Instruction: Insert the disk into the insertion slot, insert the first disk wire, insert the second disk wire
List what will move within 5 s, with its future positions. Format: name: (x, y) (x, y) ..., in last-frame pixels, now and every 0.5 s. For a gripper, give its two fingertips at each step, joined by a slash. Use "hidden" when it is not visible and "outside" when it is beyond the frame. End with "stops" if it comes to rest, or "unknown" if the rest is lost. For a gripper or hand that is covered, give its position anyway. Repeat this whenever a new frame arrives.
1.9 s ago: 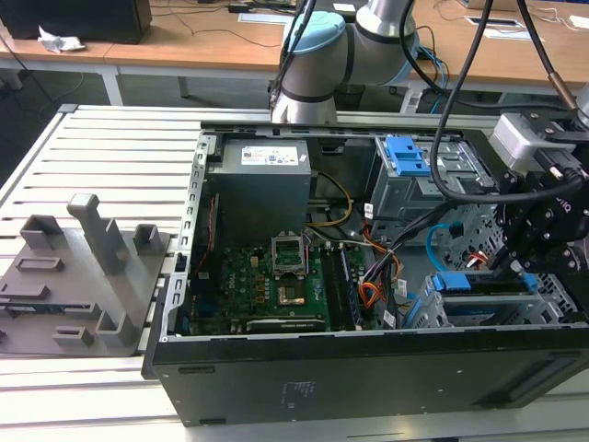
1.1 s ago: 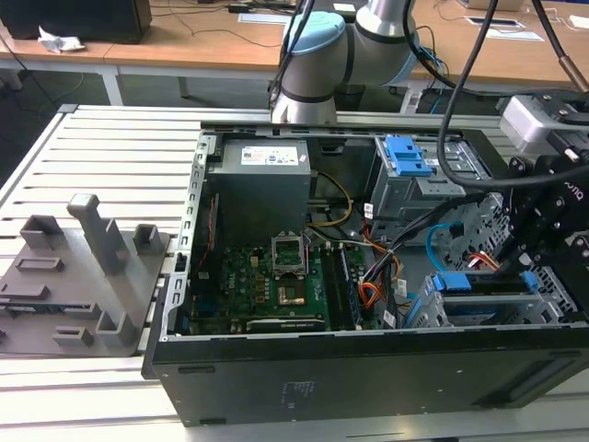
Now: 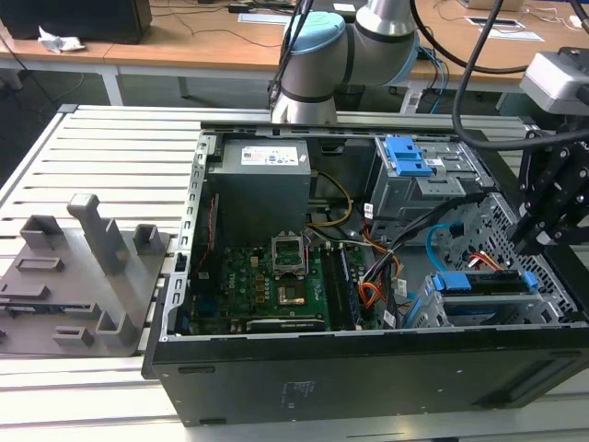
gripper: (520, 238)/(527, 249) (521, 237)/(528, 248) (524, 242)/(525, 243) (525, 241)/(525, 242) (525, 241)/(526, 241) (508, 242)/(508, 242) (492, 243)/(493, 243) (490, 243)/(491, 243) (490, 243)/(490, 243) (488, 241)/(491, 246) (483, 231)/(497, 255)

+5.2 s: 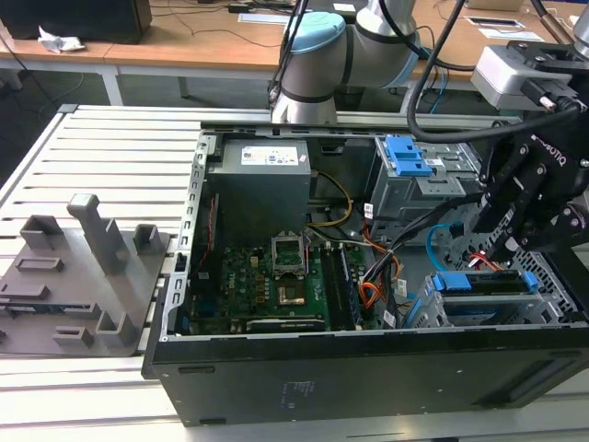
gripper: (483, 231)/(498, 256) (481, 232)/(501, 256) (481, 231)/(501, 255) (473, 217)/(492, 240) (471, 215)/(491, 237) (469, 215)/(491, 236) (455, 210)/(476, 230) (448, 218)/(468, 238) (447, 220)/(467, 240) (452, 227)/(460, 235) (454, 229)/(458, 233)

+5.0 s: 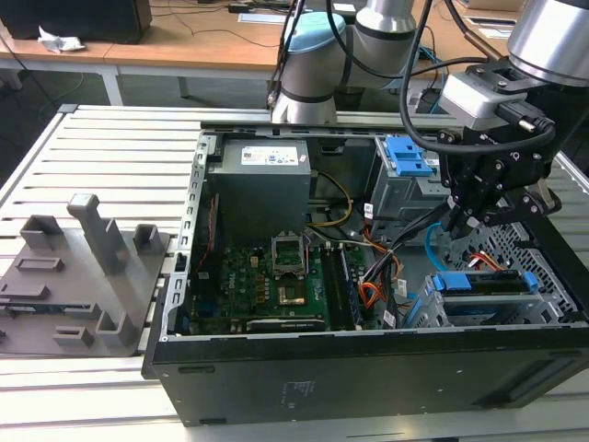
blue SATA cable: (437, 239) (438, 242) (440, 247) (441, 251) (445, 253) (450, 254) (452, 253) (453, 253) (455, 252) stops
gripper: (454, 229)/(458, 233) (456, 232)/(460, 236) (462, 245)/(467, 250) (465, 254)/(470, 258) (470, 255)/(474, 260) (477, 260)/(482, 264) (480, 264)/(485, 268) stops

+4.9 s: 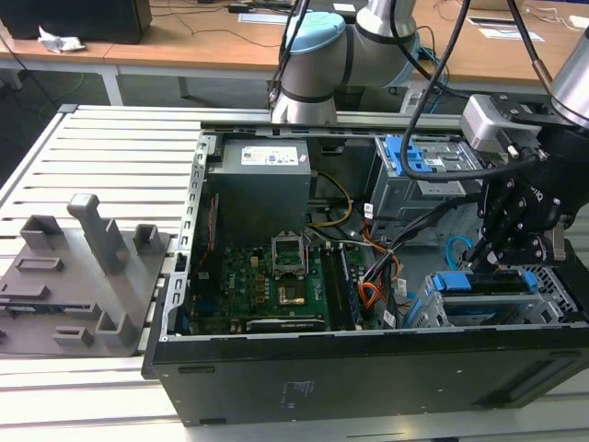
gripper: (480, 262)/(482, 266) (486, 262)/(488, 267) (488, 265)/(490, 270) (488, 267)/(490, 272) (489, 267)/(491, 272) (490, 267)/(492, 272) (489, 269)/(491, 274) (488, 271)/(490, 276) (487, 268)/(492, 279) (498, 251)/(503, 261) (507, 247)/(507, 247)

